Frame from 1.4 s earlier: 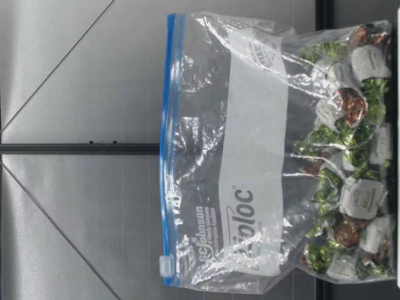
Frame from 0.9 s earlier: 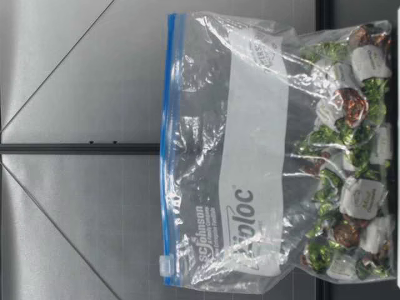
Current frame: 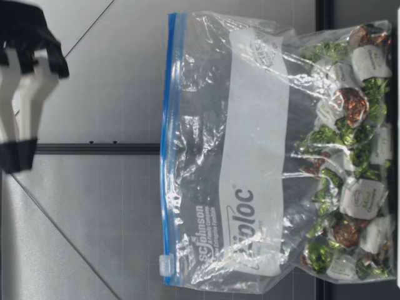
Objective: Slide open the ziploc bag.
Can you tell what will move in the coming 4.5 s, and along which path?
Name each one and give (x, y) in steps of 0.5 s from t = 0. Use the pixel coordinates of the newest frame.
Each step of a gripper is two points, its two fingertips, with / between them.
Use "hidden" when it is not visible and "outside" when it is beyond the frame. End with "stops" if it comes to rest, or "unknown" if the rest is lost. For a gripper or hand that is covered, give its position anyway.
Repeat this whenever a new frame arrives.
left gripper: (11, 172)/(26, 169) (52, 215)/(67, 207) (93, 257)/(108, 244) (127, 273)/(139, 258) (157, 273)/(165, 255) (167, 272)/(176, 254) (161, 272)/(171, 257) (168, 254)/(173, 246) (172, 177)/(173, 175) (183, 59)/(177, 66)
right gripper: outside outside (202, 264)/(207, 267) (199, 264)/(203, 267) (195, 263)/(198, 267) (197, 263)/(199, 267) (206, 264)/(207, 268) (201, 264)/(203, 268) (198, 263)/(200, 267) (205, 270)/(207, 274)

